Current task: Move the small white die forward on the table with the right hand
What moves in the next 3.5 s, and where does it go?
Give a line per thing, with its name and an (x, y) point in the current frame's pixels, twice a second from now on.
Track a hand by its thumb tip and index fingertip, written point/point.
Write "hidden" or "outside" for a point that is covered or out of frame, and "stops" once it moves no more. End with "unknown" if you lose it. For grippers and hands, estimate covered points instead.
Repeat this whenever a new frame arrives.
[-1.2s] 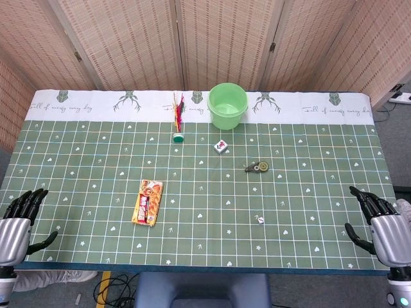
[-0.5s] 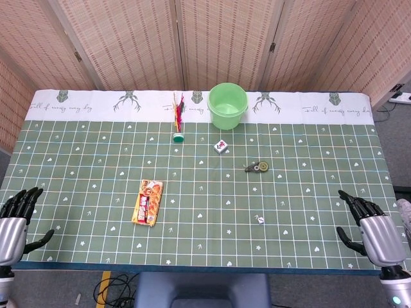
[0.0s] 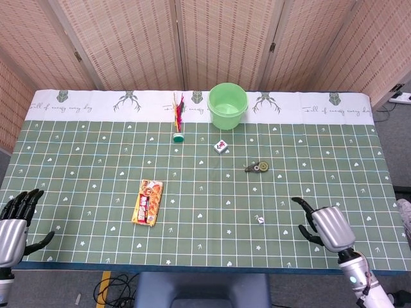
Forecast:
small white die: (261, 220) (261, 220) (261, 220) (261, 220) (260, 212) (254, 191) (261, 187) (265, 187)
left robot hand: (53, 233)/(43, 191) (49, 235)/(38, 193) (46, 236)/(34, 194) (44, 236)/(32, 194) (44, 236)/(32, 195) (44, 237)/(33, 195) (44, 237)/(33, 195) (51, 235)/(40, 193)
right robot hand: (300, 227)/(292, 199) (270, 226)/(262, 209) (263, 226)/(257, 213) (262, 225)/(259, 216) (261, 216)/(259, 209) (263, 198)/(260, 176) (292, 197)/(286, 174) (330, 212)/(327, 187)

